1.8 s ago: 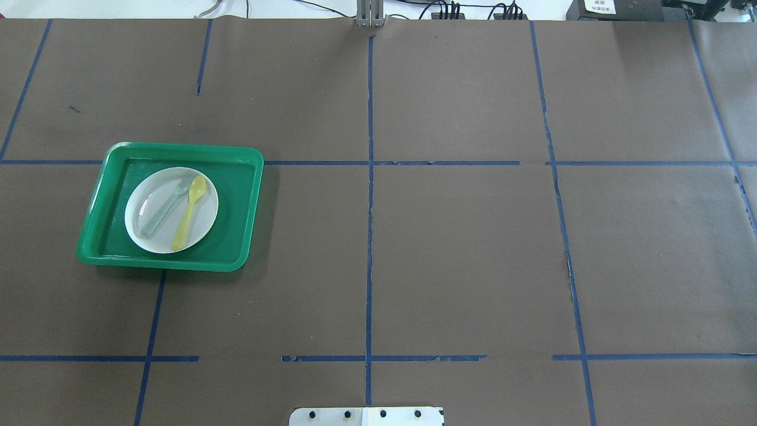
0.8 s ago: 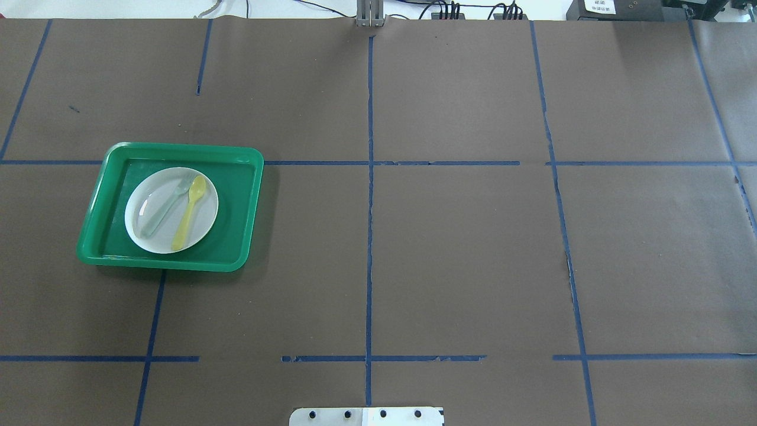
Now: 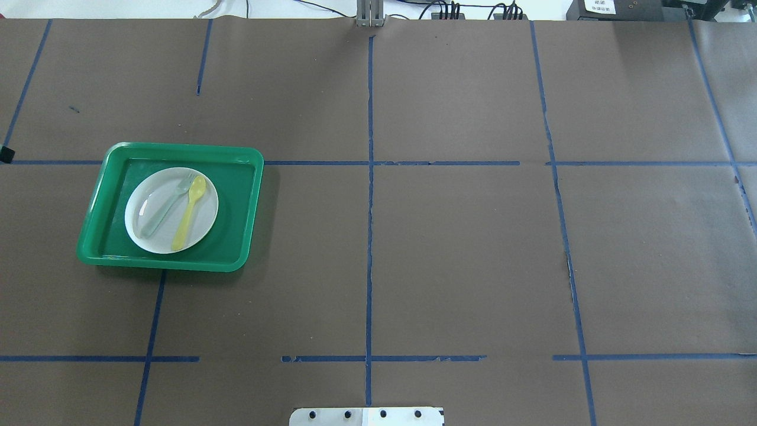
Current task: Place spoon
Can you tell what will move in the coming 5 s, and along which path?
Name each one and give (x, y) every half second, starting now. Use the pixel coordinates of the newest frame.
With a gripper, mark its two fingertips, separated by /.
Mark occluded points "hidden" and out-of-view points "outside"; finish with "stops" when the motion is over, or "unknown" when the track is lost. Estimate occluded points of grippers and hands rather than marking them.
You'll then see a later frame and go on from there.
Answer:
robot's left gripper: outside/(9, 158) (80, 179)/(120, 183) (146, 190)/(178, 193) (165, 202)/(194, 206) (167, 205)/(194, 208) (171, 209)/(197, 212) (173, 214)/(198, 217) (176, 214)/(197, 217) (183, 215)/(192, 216) (184, 213)/(191, 213) (193, 207)/(201, 207)

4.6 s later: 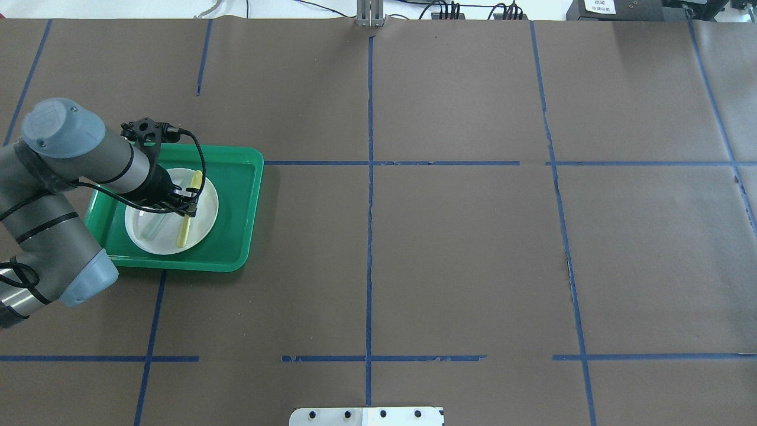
yellow plastic spoon: (189, 208) (206, 208) (223, 208) (230, 212) (234, 214) stops
robot's left gripper: (184, 211)/(191, 212) (196, 206)/(204, 206) (219, 211)/(227, 210) (224, 216)/(232, 216) (224, 217)/(233, 216) (221, 212)/(234, 211) (186, 165)/(200, 164) (81, 122)/(104, 125) outside outside outside

